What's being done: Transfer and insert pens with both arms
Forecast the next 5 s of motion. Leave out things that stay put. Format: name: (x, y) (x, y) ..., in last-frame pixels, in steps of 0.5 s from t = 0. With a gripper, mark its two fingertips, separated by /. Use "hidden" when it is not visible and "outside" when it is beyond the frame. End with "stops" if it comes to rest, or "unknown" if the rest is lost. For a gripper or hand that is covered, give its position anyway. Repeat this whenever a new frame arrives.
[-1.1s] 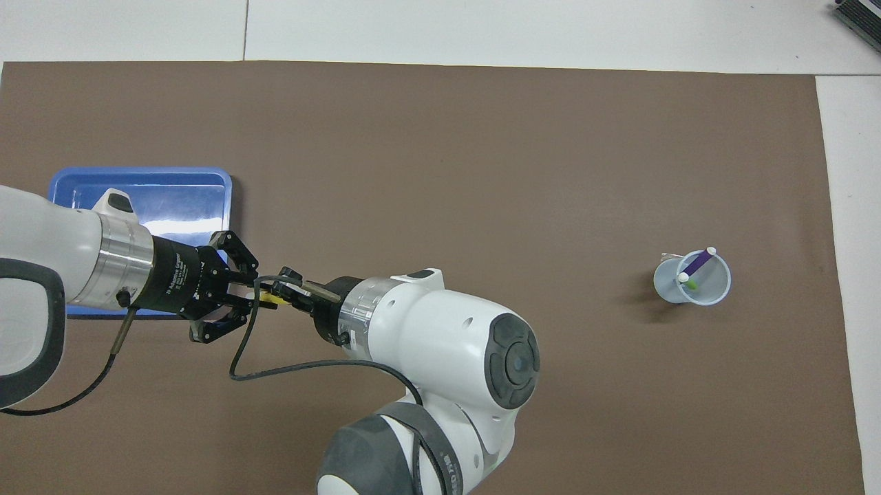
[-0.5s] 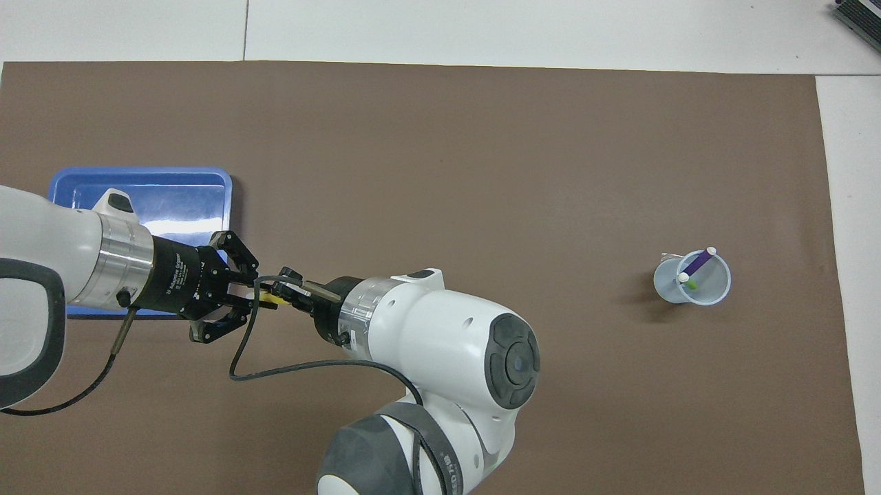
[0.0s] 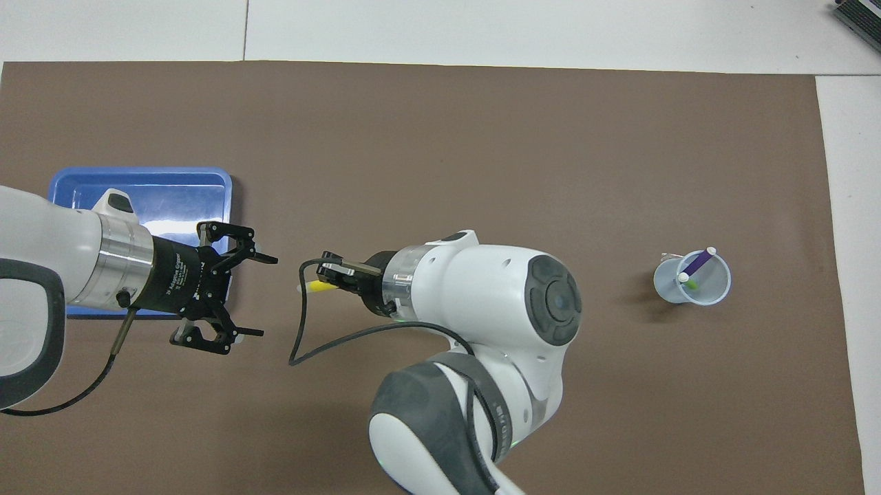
yellow pen: (325, 285) (450, 262) (659, 252) (699, 263) (706, 278) (700, 287) stops
left gripper: (277, 260)/(263, 333) (275, 265)/(251, 331) (217, 283)/(219, 293) (147, 262)/(156, 278) (128, 247)/(137, 261) (111, 226)/(121, 240) (84, 205)/(93, 220) (71, 207)/(79, 221) (92, 205)/(98, 219) (108, 201)/(114, 214) (120, 197)/(124, 211)
right gripper: (321, 276)/(321, 286) (447, 252)/(450, 261) (651, 244)/(659, 254) (696, 251)/(706, 263) (703, 269)/(711, 281) (720, 262)/(711, 291) (765, 259)/(739, 297) (761, 299)/(757, 306) (731, 295)/(736, 306) (714, 284)/(718, 297) (715, 266)/(718, 279)

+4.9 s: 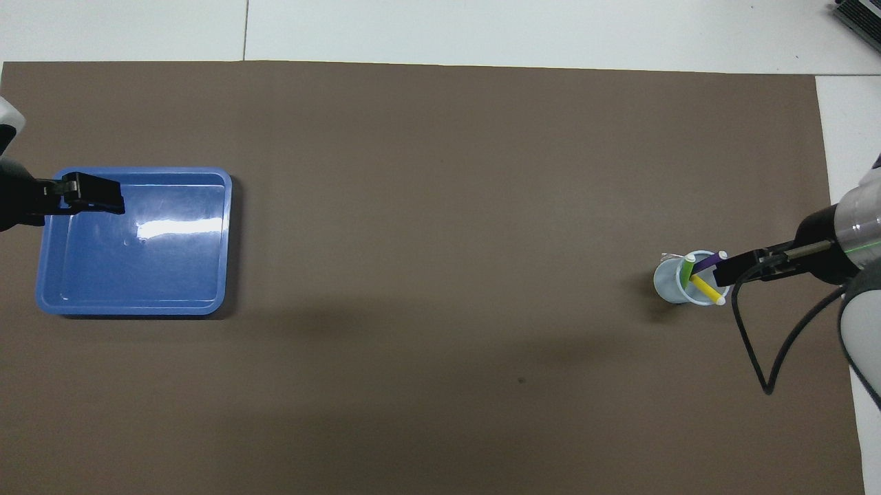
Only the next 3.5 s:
right gripper: (714, 268)/(717, 282) (720, 255)/(722, 269) (716, 252)/(720, 267) (716, 247)/(719, 262) (716, 243)/(719, 258) (716, 241)/(719, 256) (717, 242)/(720, 257) (721, 252)/(724, 265)

